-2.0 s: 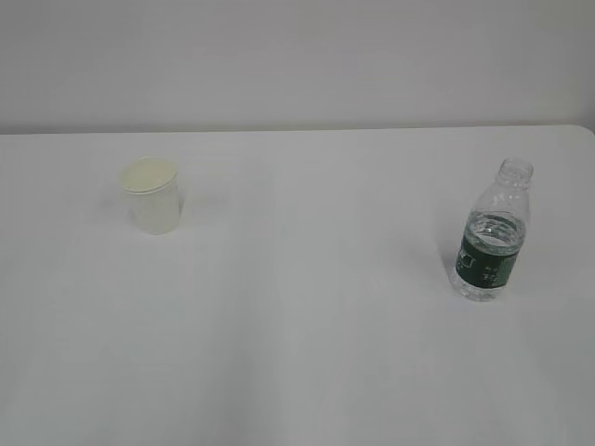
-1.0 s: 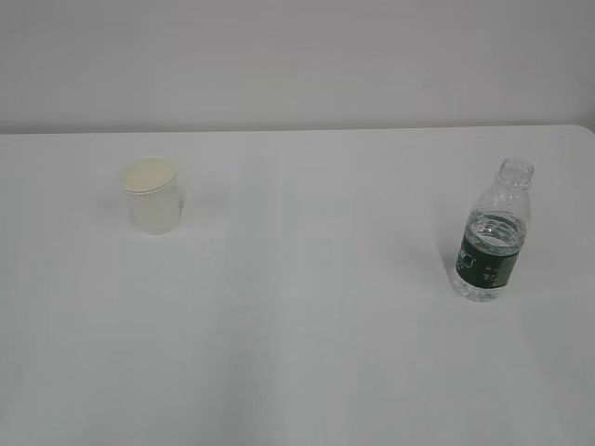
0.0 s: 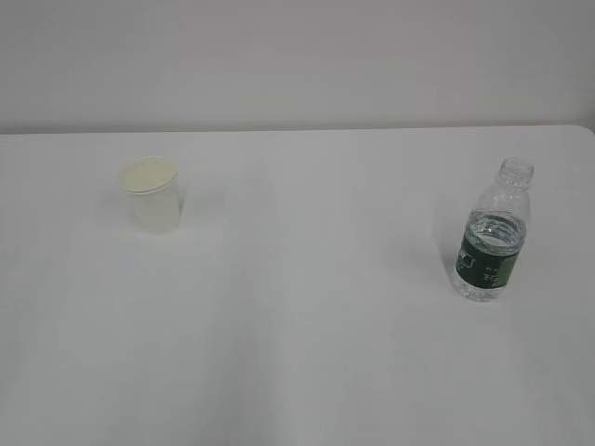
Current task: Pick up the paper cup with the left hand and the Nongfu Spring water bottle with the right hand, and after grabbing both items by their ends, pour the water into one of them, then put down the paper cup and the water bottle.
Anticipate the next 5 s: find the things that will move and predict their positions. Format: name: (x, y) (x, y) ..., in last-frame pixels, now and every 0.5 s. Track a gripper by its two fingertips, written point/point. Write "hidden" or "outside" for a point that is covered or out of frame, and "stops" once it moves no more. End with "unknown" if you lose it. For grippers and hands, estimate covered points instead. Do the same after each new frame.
robot's left gripper: outside outside outside outside outside outside outside outside outside/(15, 254) outside/(25, 288) outside/(41, 300)
robot's right gripper: outside outside outside outside outside outside (568, 170)/outside (538, 218)/outside (544, 235)/outside (557, 286)/outside (552, 285)/outside

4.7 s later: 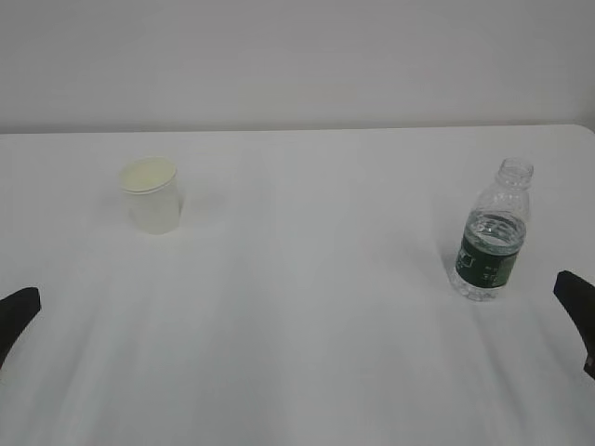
clear water bottle with green label: (493, 234) (493, 234) (493, 234) (493, 234) (493, 234) (493, 234) (492, 233) (486, 229) (481, 225) stops
robot's left gripper: outside/(31, 290) outside/(51, 308) (21, 310)/(71, 323) (30, 300)/(81, 314) (31, 299)/(82, 313) stops
robot's right gripper: (560, 278)/outside (534, 286)/(590, 275) (507, 325)/(558, 313) (502, 308)/(553, 297) (498, 305)/(548, 296) (472, 300)/(519, 292) (464, 272)/(511, 265) (460, 265)/(505, 260) (456, 251)/(501, 246) (453, 249)/(502, 243) (444, 248)/(491, 243)

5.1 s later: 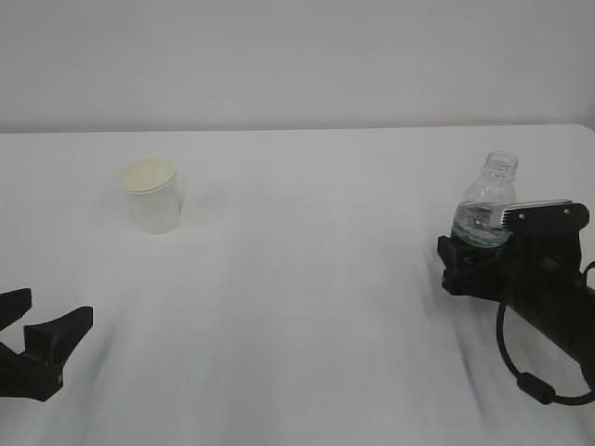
clear water bottle with green label: (481, 225) (481, 225) (481, 225) (480, 226) (480, 227) (481, 231) (488, 221) (491, 228) (492, 238) stops
robot's left gripper: (36, 299)/(85, 314) (36, 299)/(86, 314) (36, 299)/(86, 314) (36, 299)/(86, 314) (36, 299)/(86, 314) (36, 299)/(86, 314) (38, 294)/(88, 308) (37, 291)/(87, 302) (64, 256)/(112, 265) (60, 218)/(102, 226) (81, 217)/(121, 225)
robot's right gripper: (442, 244)/(489, 239) (438, 241)/(484, 236) (437, 231)/(483, 227) (437, 231)/(481, 227) (436, 236)/(477, 232) (440, 245)/(478, 240) (446, 236)/(485, 227) (452, 243)/(492, 234) (451, 251)/(490, 241) stops

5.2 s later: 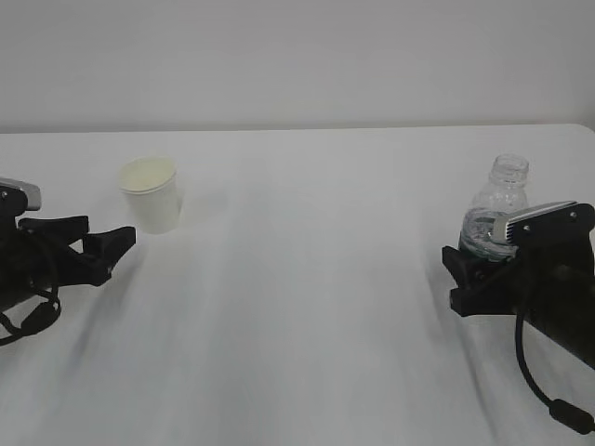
robot's left gripper: (93, 224)/(131, 233) (106, 216)/(142, 228) (108, 204)/(145, 217) (114, 216)/(151, 228) (133, 206)/(168, 218) (134, 193)/(169, 205) (138, 189)/(173, 200) (143, 191)/(177, 202) (157, 196)/(189, 205) (157, 194)/(186, 203) (151, 192)/(181, 202)

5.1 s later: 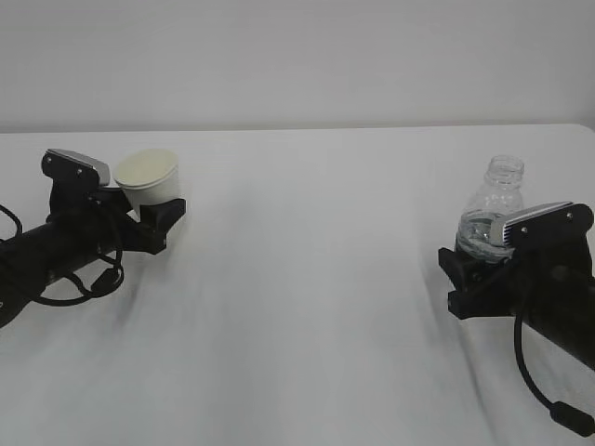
white paper cup: (151, 188) (171, 211) (192, 235) (236, 265) (292, 292) (316, 305) (319, 307) (319, 307) (318, 304) (317, 302) (316, 299)
clear water bottle with green label: (485, 241) (473, 245) (461, 250) (446, 259) (433, 268) (426, 271) (418, 256) (412, 238) (411, 227) (410, 218) (410, 208)
robot's left gripper: (153, 194)/(183, 205) (172, 205)/(198, 222) (199, 236)/(218, 258) (242, 266)/(256, 295) (300, 299)/(314, 336) (323, 313)/(338, 352) (324, 313)/(339, 352) (324, 313)/(339, 352) (322, 309)/(338, 346) stops
robot's right gripper: (443, 254)/(481, 242) (440, 255)/(477, 242) (424, 262)/(460, 246) (403, 276)/(434, 254) (390, 287)/(419, 262) (384, 293)/(411, 267) (376, 276)/(403, 249) (368, 259)/(395, 232) (370, 236)/(397, 210) (375, 232)/(402, 205) (375, 235)/(400, 203)

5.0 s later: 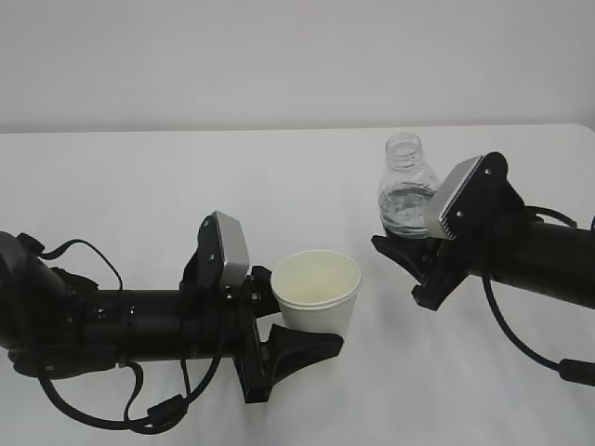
white paper cup: (316, 299) (317, 297) (320, 293) (320, 287) (325, 285) (328, 287) (329, 287) (332, 290) (337, 293) stops
clear water bottle with green label: (410, 208) (409, 204) (408, 194) (405, 180) (404, 171) (404, 165) (405, 164) (405, 165) (403, 167) (401, 172) (399, 176)
robot's left gripper: (322, 306)/(338, 343) (322, 306)/(338, 344) (325, 300)/(340, 338) (324, 295)/(340, 333) (326, 285)/(342, 323) (334, 293)/(350, 333) (334, 291)/(350, 331) (334, 291)/(350, 331) (346, 302)/(361, 345) (342, 293)/(360, 334) (343, 295)/(360, 336)
robot's right gripper: (375, 235)/(400, 203) (378, 232)/(401, 197) (378, 217)/(402, 181) (376, 201)/(399, 163) (377, 190)/(400, 150) (381, 186)/(402, 145) (380, 177)/(399, 134) (380, 173)/(398, 129) (381, 172)/(396, 127) (379, 174)/(391, 129) (379, 174)/(388, 130)

